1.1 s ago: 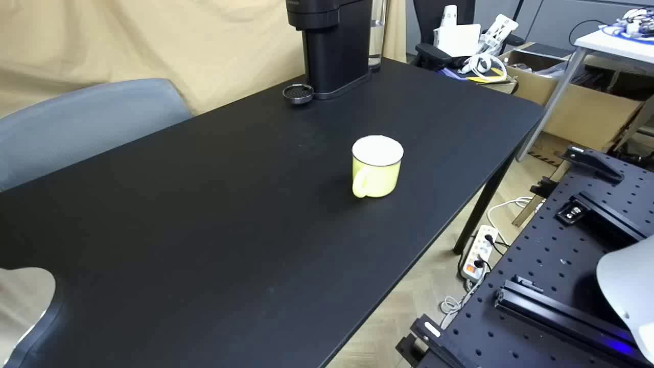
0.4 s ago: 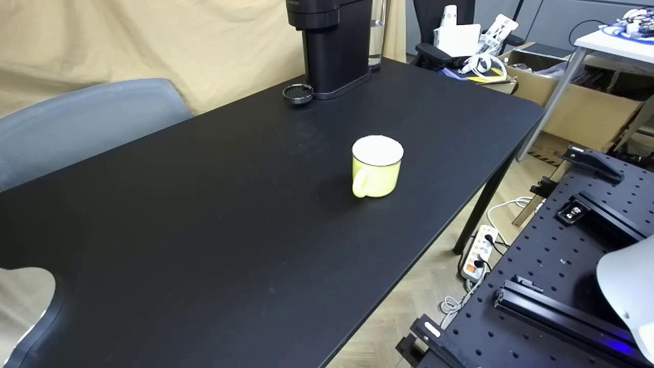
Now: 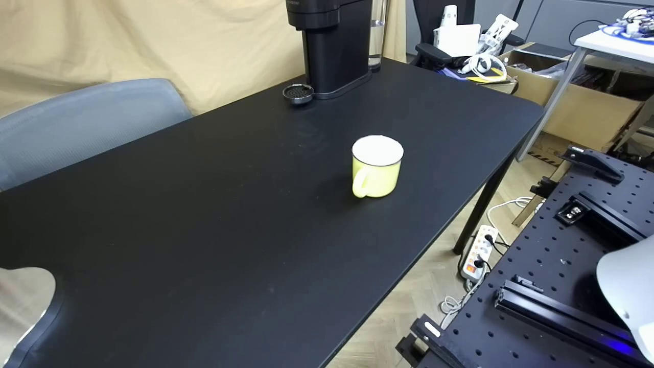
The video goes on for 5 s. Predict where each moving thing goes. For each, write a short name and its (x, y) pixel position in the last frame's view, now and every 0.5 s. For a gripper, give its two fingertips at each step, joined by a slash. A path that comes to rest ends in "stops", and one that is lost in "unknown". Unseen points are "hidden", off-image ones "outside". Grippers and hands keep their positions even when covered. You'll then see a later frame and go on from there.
yellow mug: (377, 167) (377, 167) (377, 167) (377, 167) (377, 167) (377, 167) (378, 169) (379, 171) (379, 172) (356, 157) (329, 139)
gripper: outside outside/(410, 20) (437, 50)/(392, 63) (431, 98)/(387, 111) (419, 102)/(377, 116) (419, 133)/(378, 147) (421, 157)/(391, 167) (405, 166)/(396, 169) (400, 167)/(396, 168) (376, 136)/(372, 138) (347, 118)/(343, 119)

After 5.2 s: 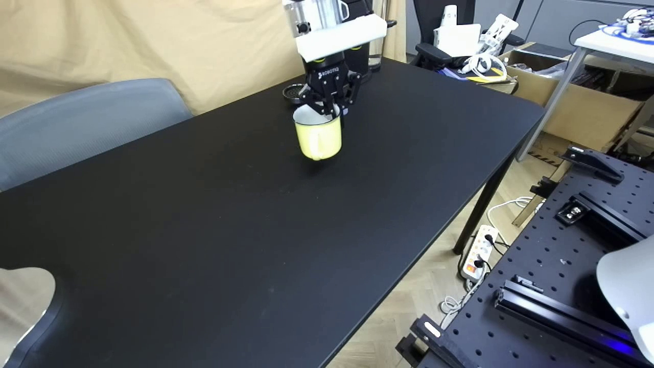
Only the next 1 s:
yellow mug: (318, 132) (309, 145) (309, 147)
gripper: (340, 125)/(336, 127) (330, 138)/(326, 140) (337, 131)/(317, 140)

